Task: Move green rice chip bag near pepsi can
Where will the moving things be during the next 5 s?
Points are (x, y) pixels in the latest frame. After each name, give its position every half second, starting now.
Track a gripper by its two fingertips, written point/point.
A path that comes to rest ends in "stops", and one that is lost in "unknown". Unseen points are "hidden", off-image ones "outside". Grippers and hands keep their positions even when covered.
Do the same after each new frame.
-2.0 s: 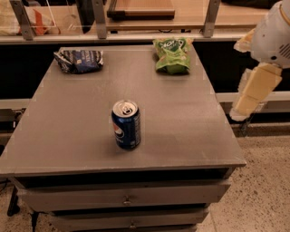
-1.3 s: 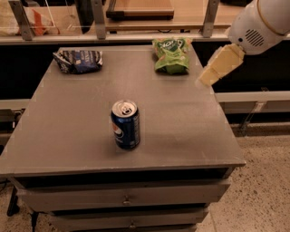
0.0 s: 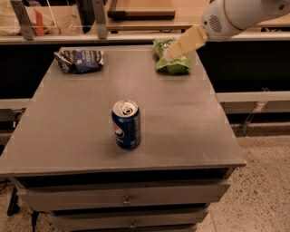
green rice chip bag: (173, 56) (173, 56) (173, 56) (173, 56) (173, 56) (172, 56) (171, 56) (170, 55) (169, 53) (167, 40) (163, 34)
robot gripper: (165, 58)/(203, 24) (155, 52)/(193, 26) (145, 45)/(184, 27) (145, 47)/(185, 33) (145, 49)/(186, 40) (148, 50)/(185, 45) (155, 52)/(181, 49) (161, 51)/(177, 50) (163, 48)/(172, 46) (163, 36)/(171, 34) (160, 29)/(167, 26)

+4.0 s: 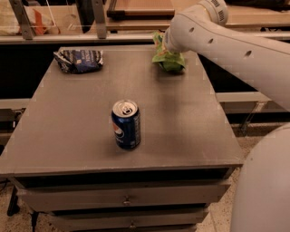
green rice chip bag: (169, 53) (167, 40) (163, 34) (157, 34) (152, 43) (151, 45) (152, 53) (151, 66) (148, 83) (149, 90) (152, 102)
robot gripper: (163, 48)/(172, 46) (163, 36)/(171, 34) (160, 29)/(167, 26) (155, 28)/(161, 24) (149, 36)/(155, 30) (150, 39)/(155, 33) (152, 49)/(156, 42) (153, 63)/(157, 55) (152, 79)/(156, 70) (154, 87)/(158, 77) (156, 96)/(161, 80)

